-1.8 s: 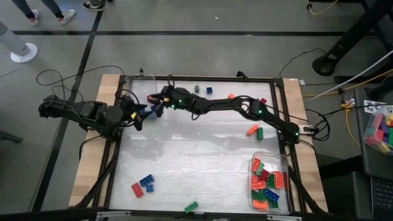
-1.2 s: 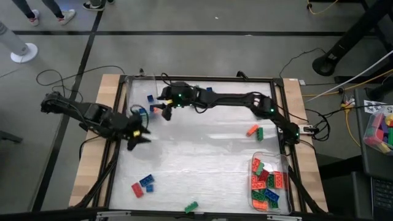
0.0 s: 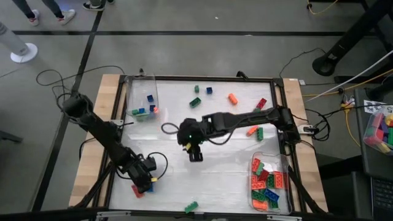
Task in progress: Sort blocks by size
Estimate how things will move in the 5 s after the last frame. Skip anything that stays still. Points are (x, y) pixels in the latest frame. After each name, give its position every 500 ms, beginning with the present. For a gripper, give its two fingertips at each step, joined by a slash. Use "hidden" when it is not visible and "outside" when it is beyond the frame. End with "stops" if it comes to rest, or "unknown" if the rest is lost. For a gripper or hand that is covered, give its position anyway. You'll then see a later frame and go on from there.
large blue block: hidden hidden (156, 180) (178, 171) (179, 177) (179, 179) (183, 180) (193, 180) hidden (261, 171) hidden
robot's left gripper: (148, 175)/(150, 183) (149, 174)/(151, 182) (157, 169)/(158, 174) (180, 171)/(179, 176) (182, 178)/(180, 183) (183, 180)/(180, 185) (182, 181)/(179, 187) (179, 178)/(175, 187) (179, 175)/(175, 183) (180, 173)/(177, 182) (181, 170)/(179, 179)
robot's right gripper: (184, 150)/(183, 142) (188, 165)/(186, 156) (200, 176)/(197, 167) (197, 181)/(194, 174) (184, 184)/(180, 177) (180, 186)/(176, 180) (180, 186)/(177, 182) (196, 184)/(194, 179) (227, 173)/(225, 169) (254, 176)/(254, 170) (268, 169)/(269, 164)

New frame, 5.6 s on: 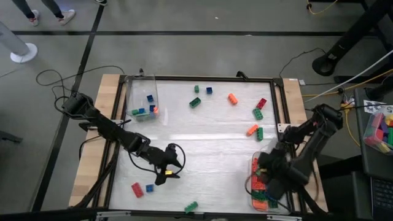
narrow orange block: (252, 130) (252, 130) hidden hidden hidden hidden (196, 129) (195, 129) (195, 128) (190, 122) (153, 93)
robot's left gripper: (182, 168)/(180, 177) (183, 167)/(181, 176) (183, 167)/(181, 176) (183, 167)/(181, 176) (184, 165)/(182, 174) (187, 148)/(187, 158) (193, 133)/(196, 142) (197, 123)/(200, 132) (199, 124)/(201, 130) (196, 122)/(197, 125) (154, 94)/(157, 97)
robot's right gripper: (264, 163)/(269, 154) (255, 135)/(256, 126) (257, 131)/(255, 123) (253, 133)/(251, 126) (247, 130)/(246, 127) (213, 131)/(213, 127) (195, 133)/(194, 128) (195, 135)/(193, 131) (194, 134)/(193, 129) (193, 126)/(192, 117) (219, 113)/(221, 105)

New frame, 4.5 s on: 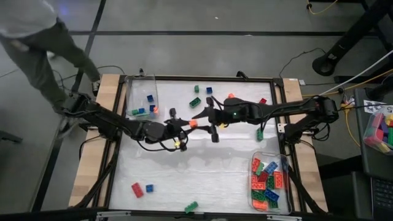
narrow orange block: (193, 123) (155, 95) hidden hidden hidden hidden hidden hidden hidden hidden hidden
narrow green block: (260, 134) (260, 134) (260, 134) (260, 134) (260, 134) (261, 136) (263, 148) (253, 145) (252, 144) hidden hidden
robot's left gripper: (197, 123)/(198, 126) (157, 96)/(159, 98) (142, 90)/(148, 93) (143, 93)/(149, 96) stops
robot's right gripper: (193, 127)/(192, 118) (217, 113)/(219, 105) (242, 120)/(246, 114) (256, 130)/(260, 125) (256, 129)/(262, 125) (260, 132)/(266, 129) (260, 136)/(265, 133) (255, 133)/(260, 130) (252, 143)/(255, 137) (248, 147)/(250, 141) (250, 146)/(252, 141)

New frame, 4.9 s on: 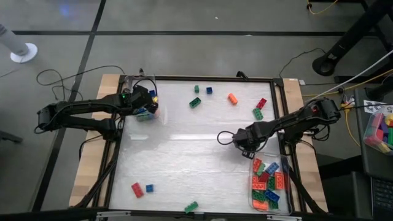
narrow green block: hidden hidden hidden (193, 130) (193, 129) (192, 128) (192, 127) (190, 127) (188, 127) (188, 125) (180, 113)
robot's left gripper: (144, 95)/(150, 98) (144, 95)/(150, 97) (150, 92)/(155, 96) (168, 107)/(170, 113) (183, 122)/(184, 130) (190, 128)/(190, 136) (190, 122)/(192, 135) (192, 122)/(193, 135) (192, 120)/(193, 133) (192, 124)/(193, 130) (189, 116)/(191, 122)
robot's right gripper: (250, 146)/(252, 140) (248, 145)/(249, 142) (217, 148)/(218, 144) (193, 136)/(193, 131) (191, 135)/(190, 129) (191, 135)/(190, 130) (191, 131)/(190, 126) (188, 131)/(188, 126) (186, 131)/(186, 126) (186, 130)/(186, 125) (186, 126)/(187, 116)

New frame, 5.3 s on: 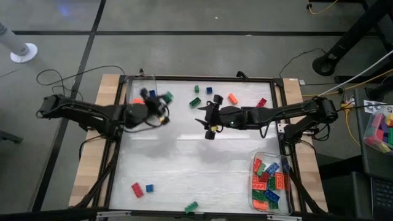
narrow green block: (168, 97) (151, 93) hidden hidden hidden hidden hidden hidden hidden hidden hidden
robot's left gripper: (169, 96)/(172, 100) (144, 86)/(153, 90) (150, 88)/(159, 92) (151, 89)/(160, 93) (154, 92)/(162, 96) stops
robot's right gripper: (195, 119)/(198, 109) (221, 105)/(223, 98) (233, 89)/(238, 85) (231, 95)/(236, 92) (231, 97)/(236, 93) (232, 100)/(237, 96) (232, 101)/(237, 97) (230, 101)/(235, 97) (230, 100)/(234, 97) (232, 99)/(236, 95) (234, 97)/(239, 93)

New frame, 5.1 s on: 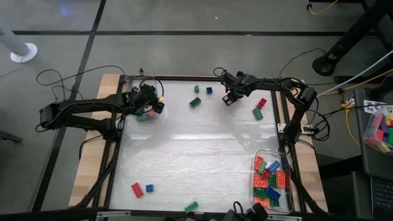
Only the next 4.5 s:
narrow orange block: hidden hidden hidden hidden (235, 96) hidden hidden hidden hidden (210, 117)
robot's right gripper: (234, 97)/(239, 93) (234, 95)/(239, 92) (235, 105)/(240, 102) (232, 102)/(237, 99) (230, 91)/(236, 88) (238, 93)/(243, 90) (224, 104)/(229, 101) (211, 112)/(216, 108) (214, 119)/(214, 113) (213, 118)/(212, 112)

